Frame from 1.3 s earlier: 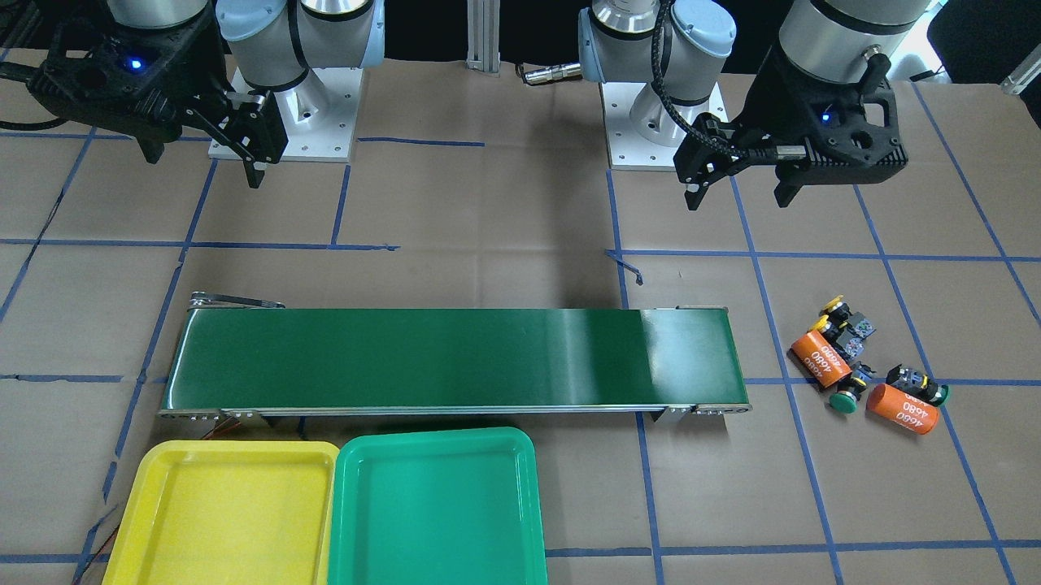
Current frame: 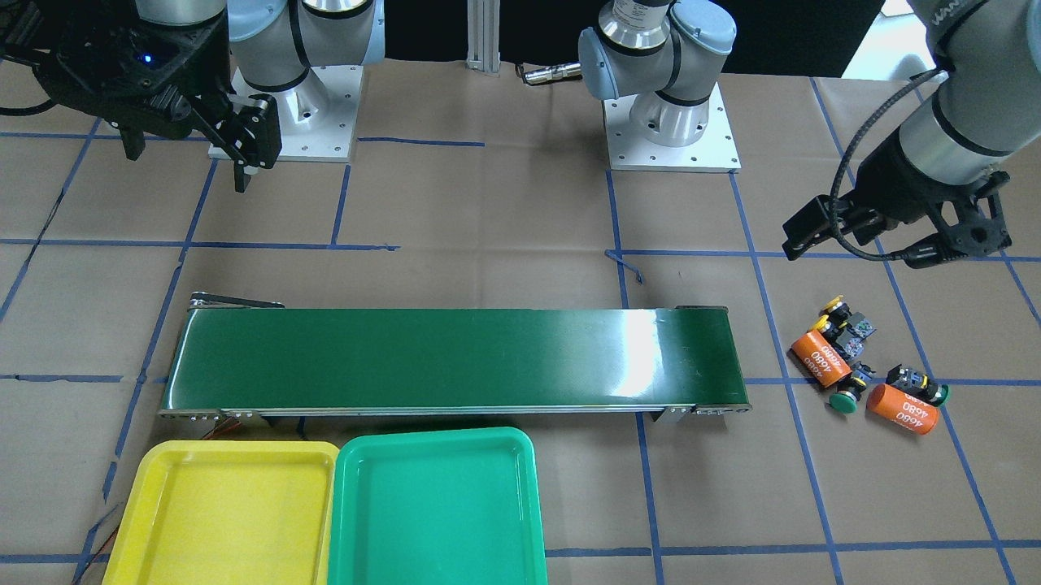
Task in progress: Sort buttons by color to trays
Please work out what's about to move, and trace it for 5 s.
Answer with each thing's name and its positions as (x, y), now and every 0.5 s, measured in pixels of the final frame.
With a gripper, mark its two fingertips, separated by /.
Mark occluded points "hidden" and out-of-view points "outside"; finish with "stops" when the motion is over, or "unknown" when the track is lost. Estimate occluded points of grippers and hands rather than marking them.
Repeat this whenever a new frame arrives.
orange cylinder marked 4680: (820, 357) (820, 357) (820, 357) (820, 357) (816, 355) (813, 357) (811, 362) (809, 367) (768, 365) (726, 361) (688, 351)
robot's left gripper: (852, 240)/(788, 253) (856, 287)/(800, 299) (845, 331)/(793, 340) (843, 358)/(793, 367) (833, 363)/(784, 371) (816, 357)/(769, 364) (800, 355)/(774, 358) (811, 362)/(782, 364) (785, 369)/(752, 368) (721, 361)/(688, 350) (687, 362)/(671, 332)
robot's right gripper: (239, 186)/(141, 156) (238, 189)/(139, 158) (238, 191)/(139, 160) (239, 191)/(141, 161) (241, 194)/(143, 164) (250, 196)/(154, 168) (266, 198)/(172, 174) (297, 199)/(208, 181) (337, 201)/(251, 193) (350, 198)/(264, 203) (368, 187)/(291, 224)

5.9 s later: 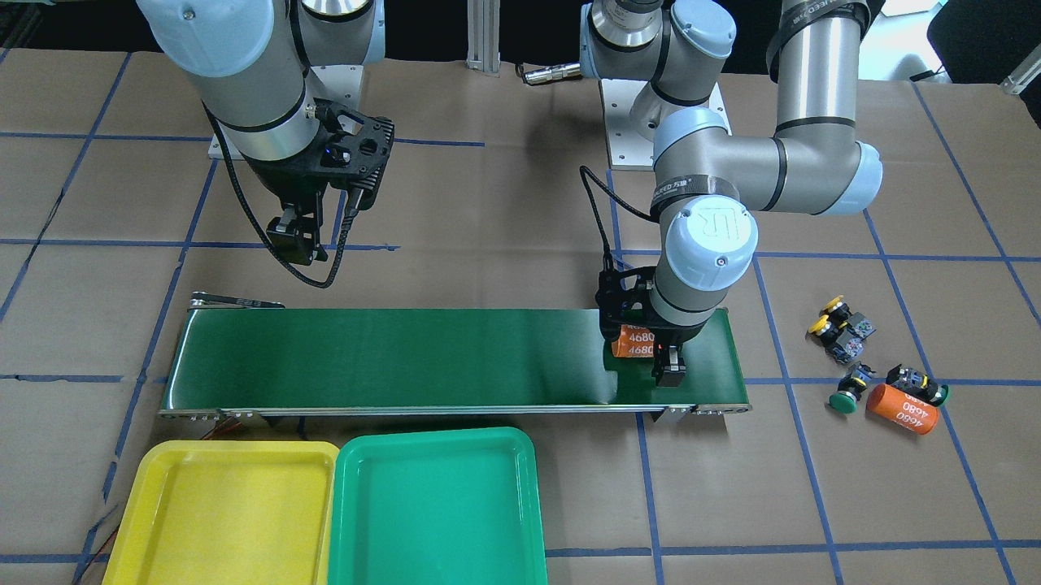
orange cylinder marked 4680: (641, 343) (612, 342) (584, 342) (550, 342) (504, 343) (472, 343) (440, 343) (403, 343) (364, 343) (332, 343) (301, 343)
orange cylinder marked 4680: (903, 409) (903, 409) (903, 409) (903, 409) (903, 409) (902, 409) (901, 408) (906, 406) (915, 403) (843, 389) (766, 375)
robot's left gripper: (659, 369)/(656, 319) (736, 375)/(713, 317) (853, 385)/(808, 335) (899, 413)/(852, 364) (896, 429)/(870, 372) (886, 423)/(875, 367) (886, 425)/(880, 371) (880, 417)/(876, 384) (892, 415)/(885, 384) (841, 401)/(832, 367) (721, 392)/(712, 358)
robot's right gripper: (343, 191)/(321, 255) (340, 210)/(321, 272) (340, 211)/(320, 273) (340, 212)/(320, 273) (339, 212)/(319, 274) (341, 207)/(322, 269) (358, 195)/(344, 255) (366, 192)/(360, 253) (370, 201)/(369, 260) stops

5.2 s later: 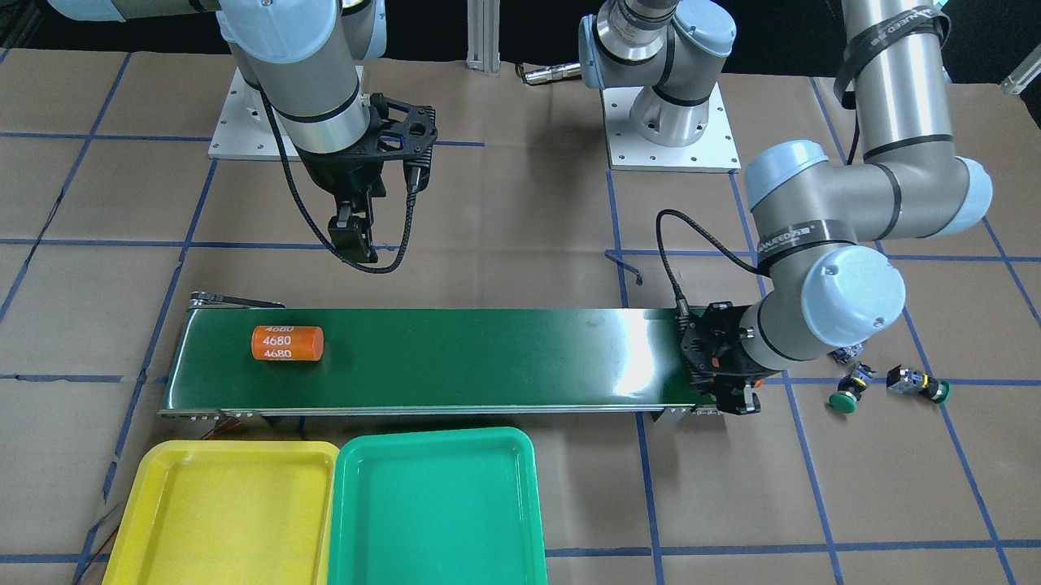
orange cylinder marked 4680: (288, 343) (250, 343) (212, 343) (167, 350) (122, 357) (108, 352) (112, 340) (116, 332) (119, 323) stops
orange cylinder marked 4680: (734, 369) (691, 361) (648, 353) (615, 353) (583, 353) (546, 353) (508, 353) (472, 353) (437, 353) (401, 353) (364, 353)
green-capped push button: (852, 388) (852, 388) (852, 388) (852, 388) (852, 388) (857, 389) (865, 390) hidden hidden hidden (628, 328)
robot's left gripper: (689, 382)/(682, 348) (674, 371)/(663, 323) (747, 379)/(719, 323) (855, 389)/(809, 342) (887, 407)/(837, 369) (873, 404)/(835, 373) (867, 393)/(851, 379) (829, 382)/(815, 364) (718, 367)/(713, 345) (675, 353)/(672, 332) (737, 367)/(721, 309)

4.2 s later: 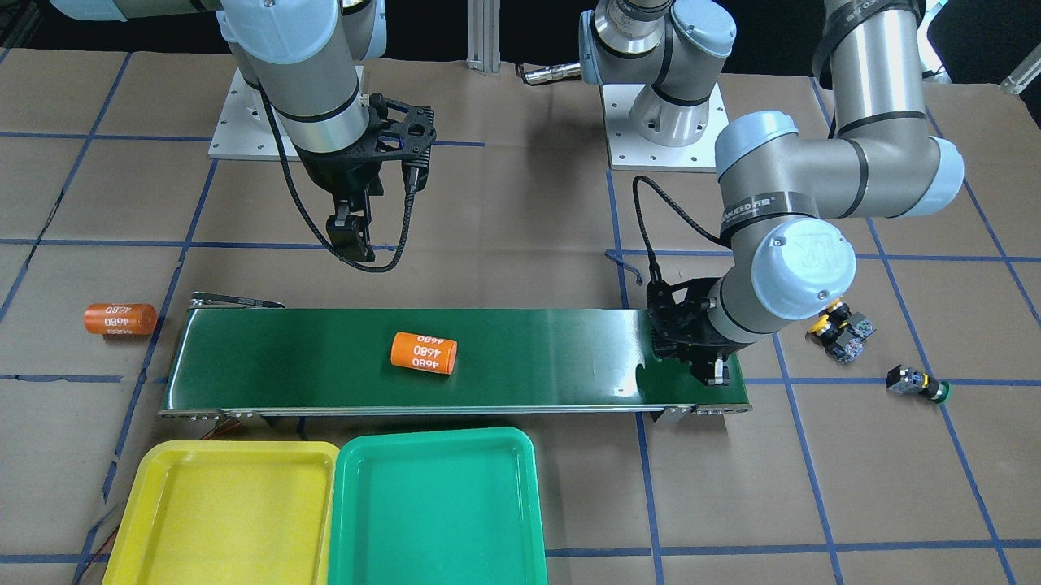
orange cylinder marked 4680: (423, 353) (386, 353) (349, 353) (313, 353) (277, 353) (242, 353) (209, 353) (176, 353) (140, 351) (114, 349) (114, 349)
green-capped push button: hidden hidden (617, 328) (585, 327) (552, 327) (521, 327) (492, 328) (462, 328) (424, 330) (391, 337) (377, 356)
robot's left gripper: (689, 358)/(686, 336) (683, 357)/(679, 326) (783, 359)/(759, 302) (842, 341)/(806, 292) (850, 346)/(805, 307) (854, 348)/(810, 310) (846, 349)/(819, 300) (827, 349)/(823, 299) (818, 348)/(820, 299) (821, 364)/(823, 316) (829, 367)/(829, 321)
robot's right gripper: (376, 196)/(366, 256) (375, 193)/(366, 252) (377, 187)/(367, 246) (387, 201)/(377, 259) (424, 247)/(416, 302) (477, 278)/(471, 334) (481, 290)/(476, 344) (445, 305)/(439, 358) (413, 322)/(409, 345) (374, 326)/(370, 346) (379, 395)/(377, 418)

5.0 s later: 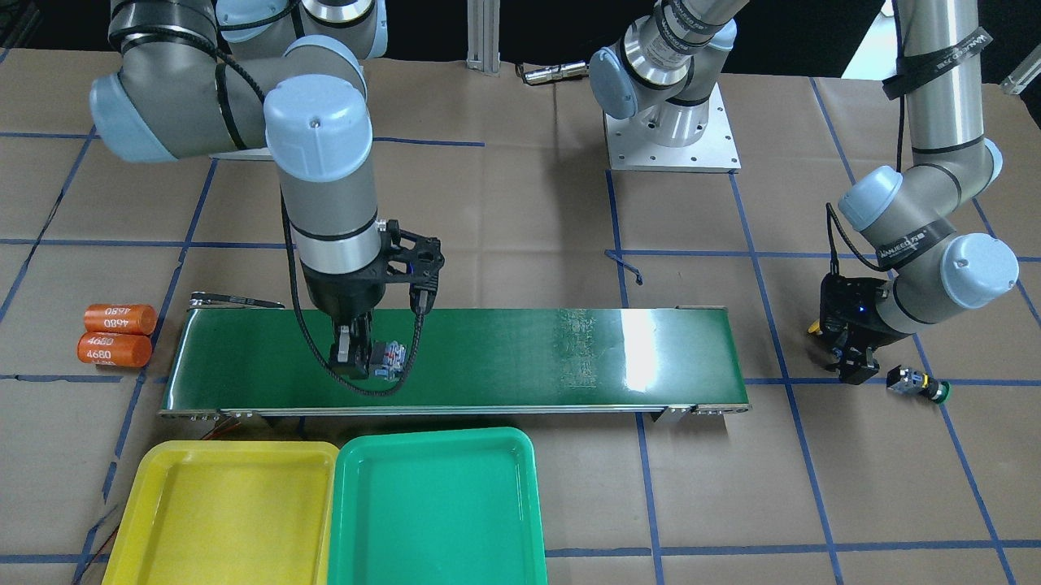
green-capped push button: (376, 357) (410, 432) (445, 506) stops
yellow-capped push button: (836, 338) (833, 328) (830, 317) (776, 318) (728, 330) (694, 338) (664, 341) (634, 343) (603, 345) (569, 345) (536, 345)
robot's left gripper: (829, 366)/(829, 322) (829, 355)/(828, 329) (830, 340)/(821, 312) (785, 330)/(771, 302) (734, 350)/(716, 324) (715, 363)/(694, 331) (760, 373)/(728, 321) (825, 358)/(807, 305) (849, 333)/(857, 284) (861, 327)/(874, 282) (855, 341)/(867, 300)
robot's right gripper: (383, 404)/(381, 427) (428, 478)/(429, 503) (420, 443)/(422, 506) (380, 327)/(378, 393) (365, 247)/(357, 308) (361, 228)/(350, 290) (361, 213)/(350, 276) stops

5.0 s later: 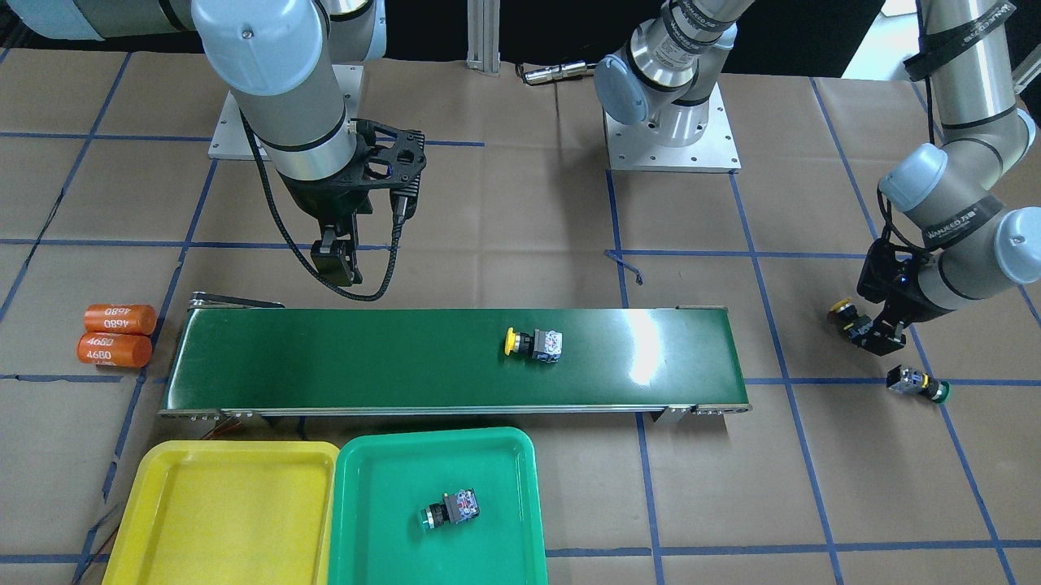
yellow-capped push button: (534, 345) (504, 345) (475, 345) (442, 345) (398, 346) (360, 347) (325, 350) (287, 361) (258, 407) (261, 487) (261, 520)
yellow-capped push button: (856, 322) (862, 323) (869, 324) (848, 329) (768, 342) (714, 348) (675, 352) (637, 354) (603, 354) (571, 354) (537, 354)
robot's left gripper: (854, 342)/(867, 300) (848, 344)/(859, 306) (859, 339)/(862, 317) (857, 353)/(850, 329) (786, 362)/(773, 336) (712, 364)/(700, 338) (703, 376)/(686, 332) (788, 385)/(758, 329) (867, 395)/(845, 338) (917, 416)/(905, 363) (919, 412)/(914, 362)
robot's right gripper: (364, 214)/(354, 277) (366, 216)/(356, 279) (368, 215)/(357, 278) (370, 232)/(364, 294) (384, 290)/(381, 347) (368, 315)/(366, 371) (327, 320)/(319, 372) (283, 340)/(278, 366) (247, 400)/(241, 429) (243, 488)/(239, 520) (229, 452)/(215, 526)

